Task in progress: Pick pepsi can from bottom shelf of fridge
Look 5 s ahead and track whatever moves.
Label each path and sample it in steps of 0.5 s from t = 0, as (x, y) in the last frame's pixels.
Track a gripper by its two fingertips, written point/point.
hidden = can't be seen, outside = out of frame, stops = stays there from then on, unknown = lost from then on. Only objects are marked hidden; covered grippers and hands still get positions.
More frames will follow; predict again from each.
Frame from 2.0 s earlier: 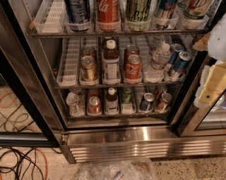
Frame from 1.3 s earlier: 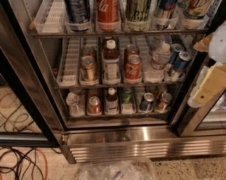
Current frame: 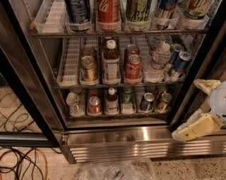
robot gripper: (173, 136)/(194, 82) (159, 126)/(189, 83) (146, 122)/(183, 90) (132, 122)/(176, 100) (129, 121)/(176, 105) (131, 119)/(179, 106) (133, 118)/(182, 108) (136, 113)/(188, 102) (139, 109)/(194, 95) (128, 106)/(175, 92) (125, 105)/(169, 95)

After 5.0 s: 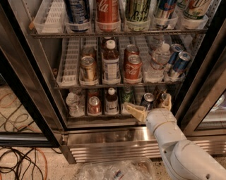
robot gripper: (125, 105)/(169, 95) (125, 108)/(169, 98) (128, 115)/(169, 105) (130, 122)/(169, 111) (131, 128)/(168, 117) (130, 130)/(166, 120) (130, 126)/(166, 116) (131, 121)/(165, 113) (135, 117)/(161, 111) (138, 114)/(156, 110) (138, 112)/(156, 108)

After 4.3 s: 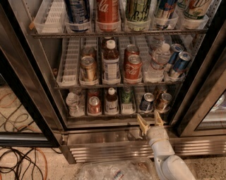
blue pepsi can: (147, 102) (147, 102) (147, 102) (147, 102) (147, 102) (147, 102) (147, 102) (147, 102) (147, 103) (144, 100) (142, 98)
robot gripper: (138, 115)/(156, 111) (138, 113)/(156, 109) (138, 111)/(156, 107) (137, 109)/(156, 105) (139, 105)/(154, 103) (136, 102)/(155, 101) (136, 102)/(155, 101) (137, 102)/(155, 101) (137, 102)/(154, 101) (135, 99)/(153, 98) (133, 97)/(151, 95)

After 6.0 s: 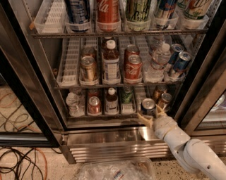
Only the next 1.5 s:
blue pepsi can: (148, 109) (142, 113) (137, 114) (135, 114)
robot gripper: (138, 114)/(157, 105) (133, 122)/(149, 106) (128, 123)/(144, 106) (124, 121)/(141, 105)

